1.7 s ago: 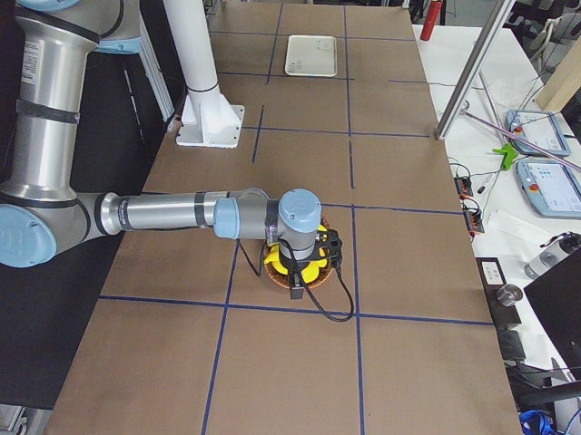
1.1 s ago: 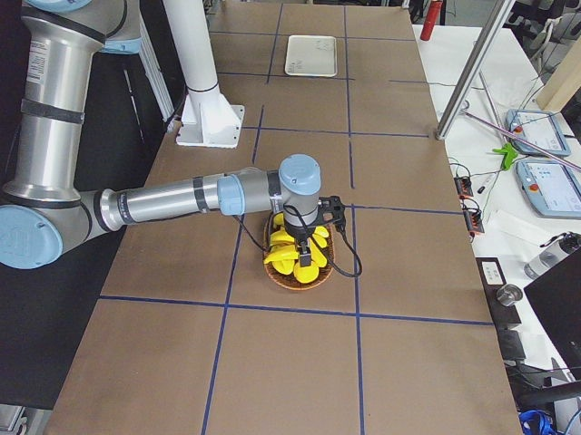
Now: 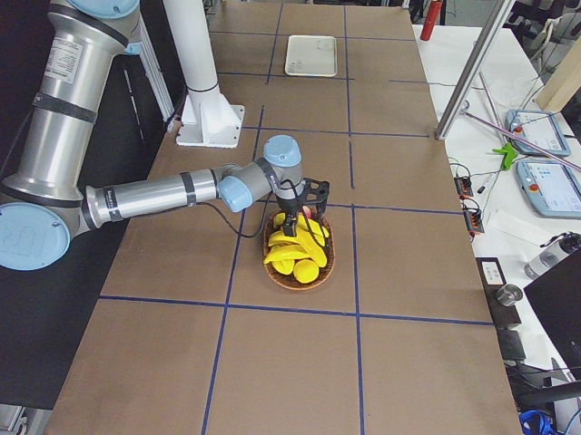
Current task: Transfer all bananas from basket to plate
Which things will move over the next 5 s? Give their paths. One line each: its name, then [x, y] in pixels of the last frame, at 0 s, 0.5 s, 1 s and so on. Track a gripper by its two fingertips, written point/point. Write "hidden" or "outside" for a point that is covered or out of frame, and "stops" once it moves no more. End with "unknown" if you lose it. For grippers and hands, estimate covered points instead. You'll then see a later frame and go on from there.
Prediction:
curved yellow banana: [312, 247] [312, 247] [313, 245] [314, 231] [317, 202] [319, 173] [318, 146] [317, 119] [317, 100] [316, 90] [316, 80]
robot's left gripper: outside/[305, 3] outside/[305, 3] outside/[305, 3] outside/[305, 3] outside/[306, 3] outside/[314, 1] outside/[323, 3] [327, 15]/[327, 18] [323, 36]/[329, 36] [319, 56]/[332, 56] [315, 71]/[330, 71]
robot's right gripper: [299, 214]/[293, 237] [299, 226]/[293, 245] [299, 230]/[295, 244] [299, 227]/[297, 237] [303, 200]/[301, 211] [310, 168]/[311, 178] [311, 141]/[313, 151] [308, 110]/[308, 118] [305, 94]/[305, 103] [305, 81]/[304, 90] [303, 71]/[302, 80]

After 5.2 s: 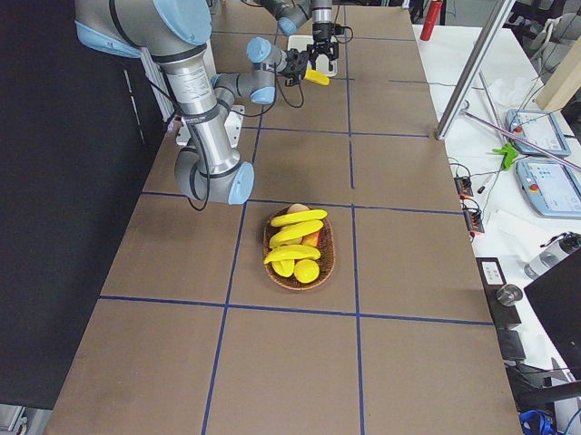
curved yellow banana: [316, 77] [315, 76] [314, 75] [317, 71] [320, 68] [321, 60] [321, 48] [320, 44] stops
robot's left gripper: [314, 74]/[329, 73] [308, 82]/[323, 82] [310, 84]/[319, 84] [313, 83]/[319, 84] [318, 78]/[323, 79] [318, 67]/[322, 68] [317, 52]/[320, 54] [321, 43]/[324, 46] [321, 31]/[327, 37] [323, 25]/[327, 30] [323, 24]/[327, 29]
robot's right gripper: [303, 69]/[302, 79] [302, 68]/[300, 77] [301, 67]/[300, 77] [301, 62]/[298, 81] [307, 79]/[302, 101] [309, 109]/[306, 128] [303, 121]/[302, 138] [302, 122]/[302, 139] [301, 121]/[300, 138] [289, 138]/[292, 155] [277, 160]/[282, 180]

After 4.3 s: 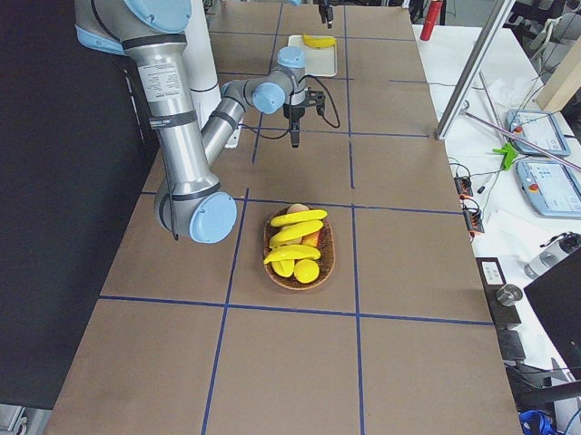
long yellow banana: [299, 217] [299, 217] [299, 217] [299, 217] [299, 217] [300, 218] [303, 218] [305, 213] [308, 201] [313, 182] [319, 164]
robot's right gripper: [294, 130]/[295, 148] [281, 151]/[286, 170] [273, 178]/[278, 199] [275, 201]/[279, 223] [280, 208]/[282, 228] [285, 210]/[286, 228] [287, 213]/[288, 227] [289, 215]/[290, 224] [290, 200]/[291, 209] [296, 179]/[297, 189] [304, 147]/[306, 156]

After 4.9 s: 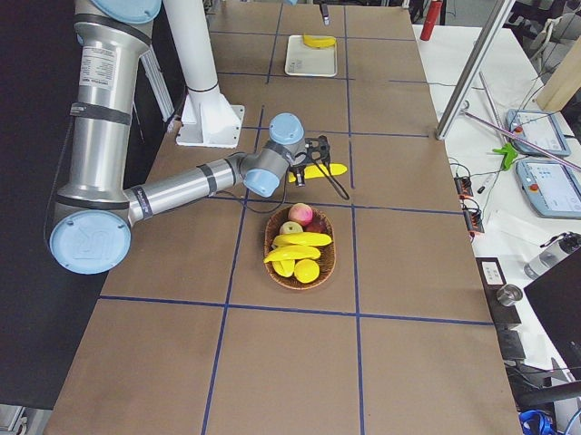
long yellow banana: [319, 171] [319, 141] [319, 111] [319, 91] [320, 83] [319, 78] [319, 74] [319, 74] [322, 70] [328, 62] [326, 54]
robot's left gripper: [326, 27]/[327, 30] [332, 38]/[331, 38] [332, 53]/[334, 51] [322, 72]/[322, 68] [317, 79]/[317, 74] [313, 84]/[314, 80] [312, 85]/[313, 84] [313, 85]/[314, 83] [314, 83]/[316, 82] [324, 73]/[326, 73] [326, 60]/[328, 61]
robot's right gripper: [305, 155]/[306, 164] [304, 127]/[306, 135] [301, 105]/[302, 113] [301, 90]/[302, 98] [303, 80]/[304, 88] [301, 77]/[302, 84] [300, 76]/[301, 84] [299, 69]/[300, 87] [297, 77]/[296, 97] [301, 101]/[300, 120] [299, 133]/[301, 151]

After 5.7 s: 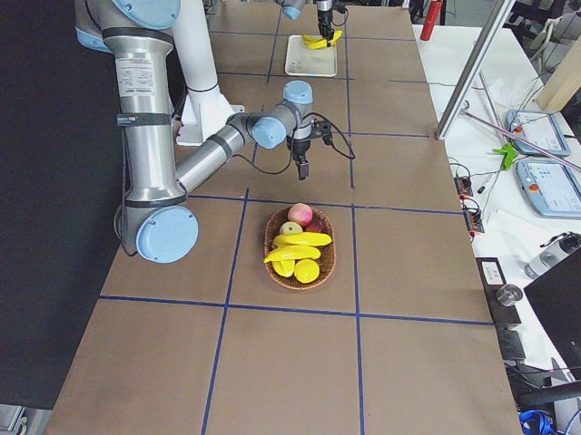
thick yellow banana: [292, 253] [292, 253] [292, 253] [292, 253] [292, 253] [292, 253] [292, 253] [292, 253] [292, 253] [295, 250] [302, 243]
robot's right gripper: [296, 162]/[302, 180] [296, 162]/[302, 181] [294, 167]/[300, 185] [285, 194]/[293, 213] [280, 224]/[292, 245] [284, 238]/[294, 259] [283, 245]/[291, 265] [281, 251]/[288, 268] [279, 251]/[285, 265] [279, 253]/[284, 263] [285, 248]/[289, 257]

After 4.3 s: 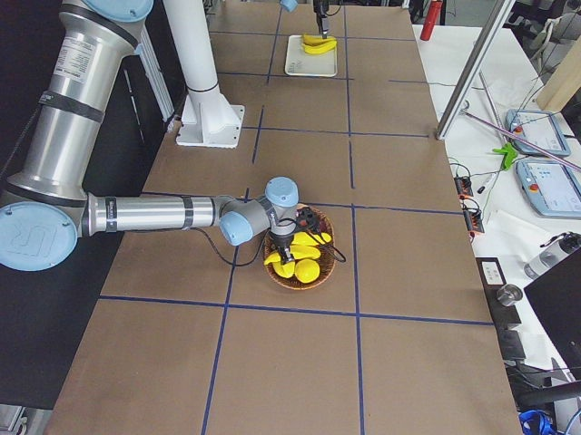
thick yellow banana: [292, 253] [300, 246] [307, 238] [314, 212] [321, 181] [321, 152] [318, 123] [316, 100] [311, 91] [308, 85] [305, 84]
robot's left gripper: [320, 37]/[323, 42] [320, 37]/[323, 42] [320, 37]/[323, 42] [321, 37]/[324, 41] [323, 44]/[324, 47] [324, 52]/[326, 52] [312, 69]/[318, 68] [307, 76]/[316, 73] [305, 81]/[315, 78] [303, 86]/[314, 83] [302, 90]/[312, 88]
robot's right gripper: [279, 252]/[284, 264] [281, 251]/[285, 260] [291, 241]/[295, 250] [299, 226]/[303, 235] [306, 188]/[310, 197] [308, 143]/[311, 152] [302, 108]/[304, 116] [299, 90]/[299, 98] [295, 83]/[295, 91] [290, 82]/[290, 90] [288, 81]/[288, 89]

